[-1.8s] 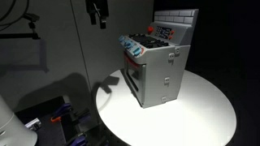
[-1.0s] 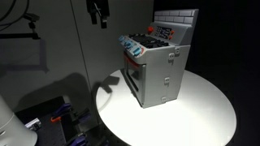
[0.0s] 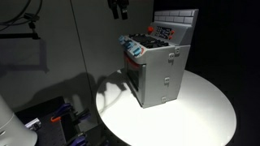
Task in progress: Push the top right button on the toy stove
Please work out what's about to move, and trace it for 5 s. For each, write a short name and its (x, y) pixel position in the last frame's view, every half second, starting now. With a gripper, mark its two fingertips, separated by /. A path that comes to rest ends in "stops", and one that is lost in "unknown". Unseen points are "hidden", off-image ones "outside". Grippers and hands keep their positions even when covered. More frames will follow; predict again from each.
gripper: (124, 20)/(117, 19) (137, 18)/(129, 19) (141, 19)/(132, 20) (141, 19)/(132, 21) (144, 19)/(136, 21) (152, 19)/(144, 19) (159, 22)/(152, 22) (165, 26)/(158, 25) (165, 26)/(158, 26) (168, 26)/(161, 24) (172, 30)/(164, 28)

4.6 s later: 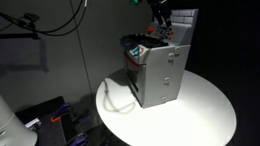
gripper: (169, 26)/(162, 25) (172, 31)/(165, 29) (173, 34)/(166, 32) (174, 35)/(167, 32) (176, 35)/(169, 33) (178, 36)/(171, 33) stops

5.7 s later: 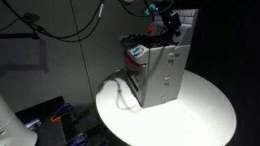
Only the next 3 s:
gripper: (178, 36)/(171, 33) (178, 36)/(171, 33) (177, 35)/(170, 32) (170, 34)/(164, 31) (161, 30)/(154, 28) (151, 24)/(144, 23) (144, 17)/(137, 17)

